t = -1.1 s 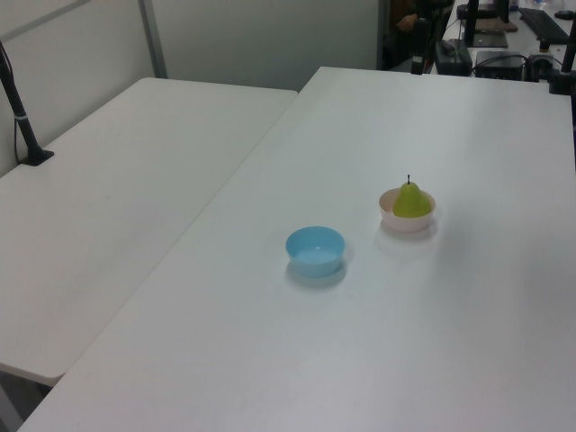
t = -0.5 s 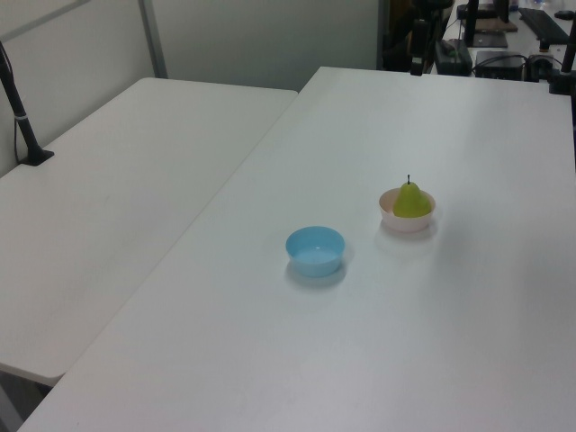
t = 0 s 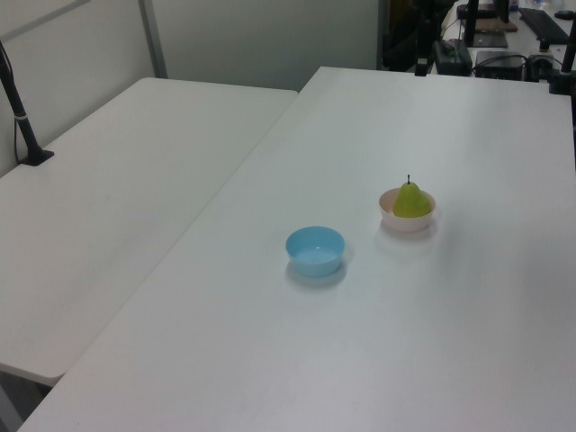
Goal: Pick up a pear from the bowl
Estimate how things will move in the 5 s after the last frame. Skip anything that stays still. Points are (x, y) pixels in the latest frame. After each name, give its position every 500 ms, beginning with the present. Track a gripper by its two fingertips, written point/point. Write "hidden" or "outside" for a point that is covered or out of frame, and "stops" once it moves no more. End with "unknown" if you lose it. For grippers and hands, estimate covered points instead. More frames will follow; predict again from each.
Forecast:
green pear: (411, 203) (411, 203) (411, 203) (411, 203) (410, 202) (409, 201) (412, 157) (415, 101) (423, 77) (421, 93) (412, 128)
gripper: (423, 61)/(420, 76) (423, 86)/(430, 106) (424, 135)/(432, 156) (413, 177)/(417, 198) (410, 189)/(413, 206) (409, 194)/(411, 205) (413, 140)/(414, 150) (415, 91)/(414, 100) (431, 62)/(431, 69) (416, 88)/(415, 96) (416, 121)/(413, 129)

